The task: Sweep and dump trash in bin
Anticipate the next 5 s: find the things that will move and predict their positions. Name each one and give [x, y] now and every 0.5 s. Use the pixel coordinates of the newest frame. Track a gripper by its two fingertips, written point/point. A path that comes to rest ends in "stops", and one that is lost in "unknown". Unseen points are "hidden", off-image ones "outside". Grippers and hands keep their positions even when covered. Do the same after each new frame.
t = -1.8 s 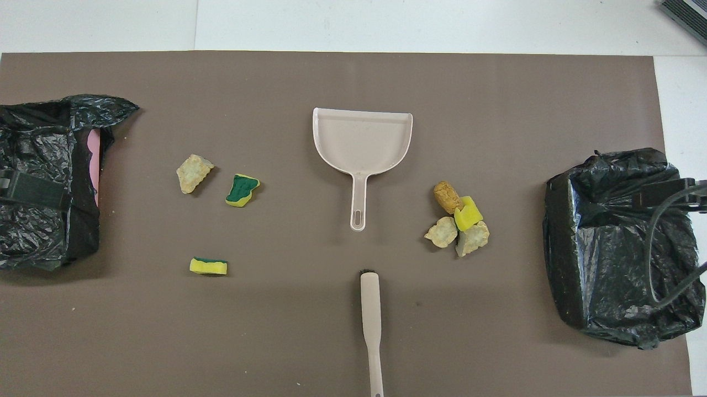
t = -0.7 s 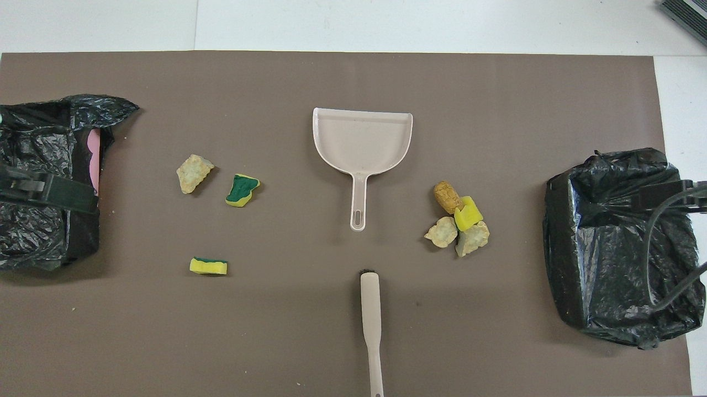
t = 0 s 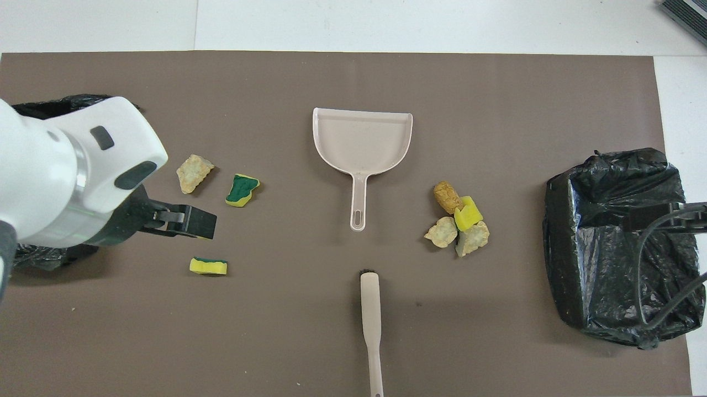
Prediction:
beige hand brush: [371, 330] [371, 330] [371, 330] [371, 330] [371, 330] [370, 332] [345, 311] [278, 257] [201, 211] [132, 177] [149, 191]
robot's left gripper: [203, 228]/[138, 221] [312, 281]/[254, 273] [364, 331]/[315, 322] [388, 368]/[344, 359] [393, 364]/[352, 360] [378, 363]/[363, 362] [360, 345]/[348, 345] [286, 280]/[274, 280] [194, 221]/[181, 219] [133, 199]/[121, 198] [145, 212]/[133, 210]
robot's right gripper: [689, 225]/[628, 223] [688, 226]/[627, 224] [688, 226]/[627, 225] [686, 227]/[625, 225] [686, 227]/[625, 226] [686, 227]/[625, 226] [683, 223]/[623, 222] [604, 183]/[547, 182] [460, 173]/[415, 168] [389, 189]/[348, 186] [370, 204]/[332, 204]

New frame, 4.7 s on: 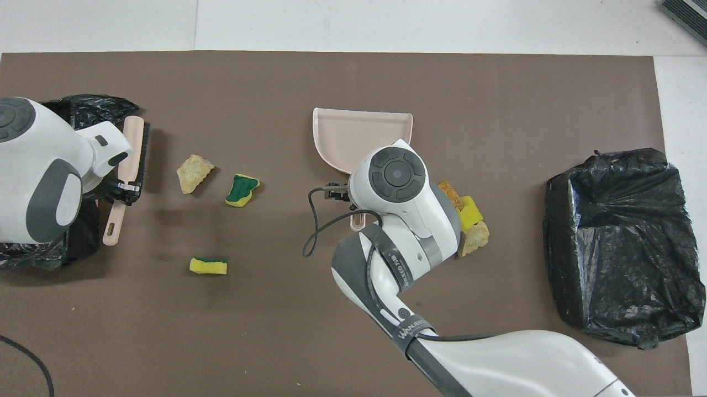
beige dustpan: [361, 150] [361, 150] [347, 150] [349, 180] [340, 221] [327, 231] stops
beige hand brush: [126, 178] [161, 197] [181, 214] [156, 262] [179, 310] [209, 306] [214, 271] [216, 250] [221, 235] [262, 252] [276, 256]
beige and orange bread chunk: [194, 173] [194, 173] [222, 182] [220, 181] [220, 181] [220, 181] [220, 181] [222, 180] [232, 178] [272, 176] [279, 176]
green and yellow sponge piece: [242, 190] [242, 190] [246, 191] [246, 191] [246, 191] [246, 191] [246, 191] [247, 190] [256, 186] [292, 165] [298, 161]
yellow sponge strip with green edge: [209, 266] [209, 266] [209, 266] [209, 266] [209, 266] [213, 263] [215, 238] [223, 223] [235, 213] [278, 226] [300, 238]
robot's left gripper: [128, 200]/[115, 199] [161, 219]/[149, 217] [182, 237]/[170, 234] [159, 272]/[144, 274] [198, 323]/[186, 330] [233, 311]/[224, 320] [240, 272]/[232, 281] [234, 252]/[225, 259] [233, 253]/[222, 256] [266, 270]/[255, 269] [280, 285]/[268, 281]
robot's right gripper: [378, 196]/[338, 194] [368, 203]/[338, 203] [361, 203]/[346, 205] [395, 218]/[382, 227] [406, 240]/[400, 254] [388, 247]/[383, 261] stops

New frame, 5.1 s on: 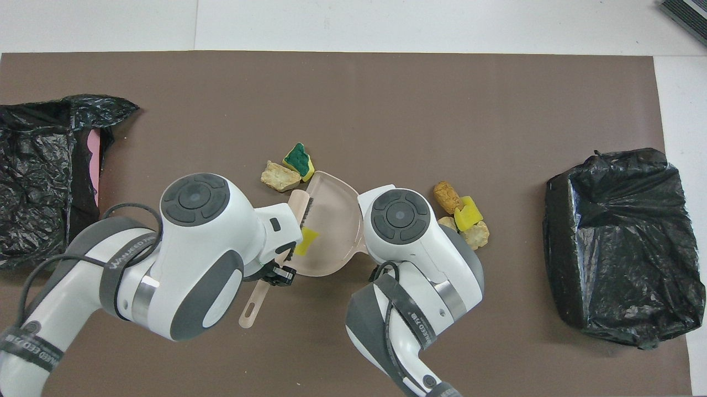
beige dustpan: [327, 227] [330, 226] [333, 224] [333, 224] [333, 224] [333, 224] [333, 222] [355, 207] [437, 172] [575, 182] [679, 238]
beige hand brush: [277, 256] [263, 222] [230, 171] [233, 167] [263, 188] [279, 210] [269, 220] [261, 223] [291, 256] [319, 313] [329, 339]
beige and orange bread chunk: [279, 176] [279, 176] [279, 176] [279, 176] [299, 199] [318, 218] [325, 221] [346, 205] [421, 172] [551, 185] [663, 243]
green and yellow sponge piece: [298, 161] [298, 161] [298, 161] [298, 161] [316, 178] [330, 196] [333, 199] [352, 183] [426, 148] [552, 156] [656, 214]
yellow sponge strip with green edge: [304, 240] [301, 200] [304, 195] [304, 195] [324, 218] [343, 236] [351, 236] [375, 219] [456, 188] [593, 200] hidden
robot's left gripper: [275, 278]/[263, 274] [257, 246]/[246, 241] [221, 196]/[211, 190] [219, 186]/[210, 181] [250, 204]/[242, 198] [273, 234]/[265, 226] [260, 240]/[250, 234] [260, 241]/[248, 238] [299, 273]/[287, 274] [329, 343]/[317, 344] [336, 375]/[325, 375]
robot's right gripper: [391, 249]/[385, 262] [393, 251]/[386, 264] [395, 253]/[387, 265] [393, 253]/[385, 266] [393, 253]/[385, 266] [393, 253]/[385, 266] [395, 251]/[387, 264] [416, 233]/[409, 246] [513, 199]/[505, 214] [669, 210]/[660, 228] outside

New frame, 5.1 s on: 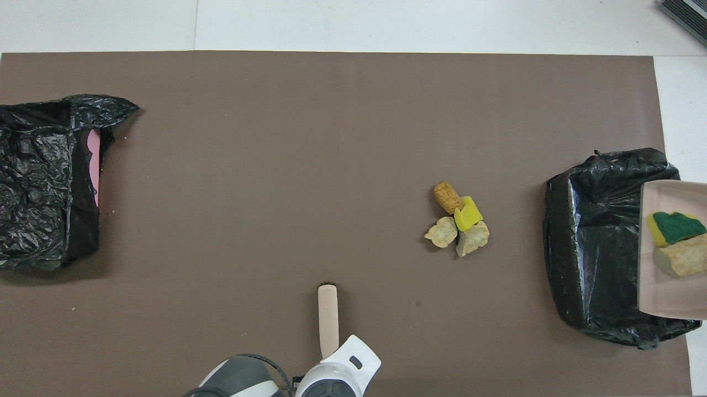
beige dustpan: [698, 251] [687, 281] [690, 281] [687, 278] [696, 268] [700, 248] [702, 245] [665, 277] [539, 229] [459, 182] [385, 156]
beige and orange bread chunk: [685, 257] [677, 285] [675, 285] [658, 288] [634, 306] [615, 302] [605, 300] [605, 300] [605, 300] hidden [605, 300]
green and yellow sponge piece: [676, 228] [657, 262] [652, 265] [640, 266] [636, 265] [637, 261] [637, 259] hidden [637, 259] hidden [637, 259]
yellow sponge strip with green edge: hidden [706, 273] [704, 275] [695, 278] [681, 273] [677, 264] [672, 260] hidden hidden hidden [672, 260]
robot's left gripper: [338, 376]/[327, 377] [344, 376]/[320, 378] [346, 359]/[309, 360] [324, 265]/[279, 264] [239, 177]/[181, 173] [117, 166]/[43, 160] [58, 177]/outside [34, 202]/outside [38, 206]/outside [36, 209]/outside [31, 221]/outside
robot's right gripper: outside outside outside outside outside outside outside outside [638, 266]/[627, 285] [514, 242]/[497, 251] [398, 217]/[382, 220]

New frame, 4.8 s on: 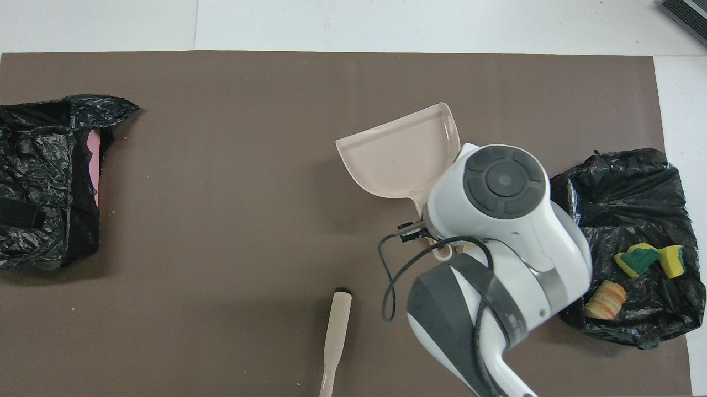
beige dustpan: [407, 160] [350, 149] [328, 147] stops
robot's left gripper: [35, 220]/outside [35, 220]/outside [34, 219]/outside [33, 219]/outside [35, 213]/outside [74, 174]/[2, 166] [203, 145]/[146, 137] [291, 145]/[244, 139] [323, 159]/[281, 154] [346, 181]/[305, 178] [345, 190]/[305, 188]
robot's right gripper: [438, 224]/[422, 229] [358, 206]/[343, 207] [333, 202]/[319, 203] [346, 200]/[312, 201] [378, 215]/[332, 221] [375, 300]/[325, 303] [371, 341]/[325, 341] [356, 382]/[313, 376] [348, 393]/[305, 388] [329, 393]/[317, 391] [337, 386]/[326, 385]

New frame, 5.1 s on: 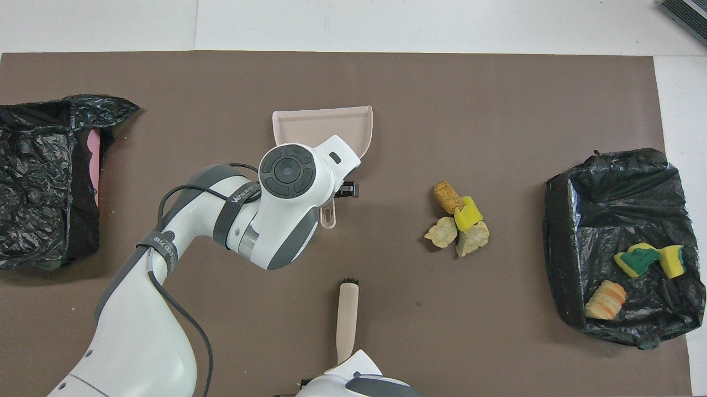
beige dustpan: [324, 148] [325, 146] [318, 141] [316, 153] [319, 173] [323, 201] [327, 216] stops
beige hand brush: [345, 340] [369, 325] [409, 296] [461, 257] [490, 240] [481, 242] [441, 242] [404, 235] [464, 213] [483, 240] [461, 246]
brown nugget: [446, 197] [446, 197] [446, 197] [446, 197] [446, 197] [445, 197] [412, 192] [369, 188] stops
notched yellow sponge piece: [467, 214] [467, 214] [467, 214] [467, 214] [467, 214] [461, 216] [423, 216] [376, 214] [388, 206] stops
pale crumpled chunk: [442, 232] [442, 232] [442, 232] hidden hidden [441, 232] [413, 241] [383, 244] [390, 240] stops
pale crumpled chunk: [473, 239] [473, 239] [473, 239] hidden hidden hidden [443, 223] hidden [453, 216] [450, 216] [435, 218]
robot's left gripper: [344, 190]/[305, 188] [330, 187]/[316, 187] [309, 180]/[296, 176] [289, 190]/[278, 182] [274, 196]/[268, 184] [269, 209]/[268, 195] [279, 225]/[279, 212] [274, 231]/[272, 218] stops
robot's right gripper: [347, 383]/[335, 382] [371, 368]/[359, 366] [412, 340]/[400, 339] [473, 292]/[459, 293] [506, 271]/[493, 272] [492, 270]/[480, 272] [459, 268]/[447, 269] [400, 267]/[388, 269] [479, 246]/[466, 247] [498, 268]/[487, 270] [442, 276]/[431, 278]

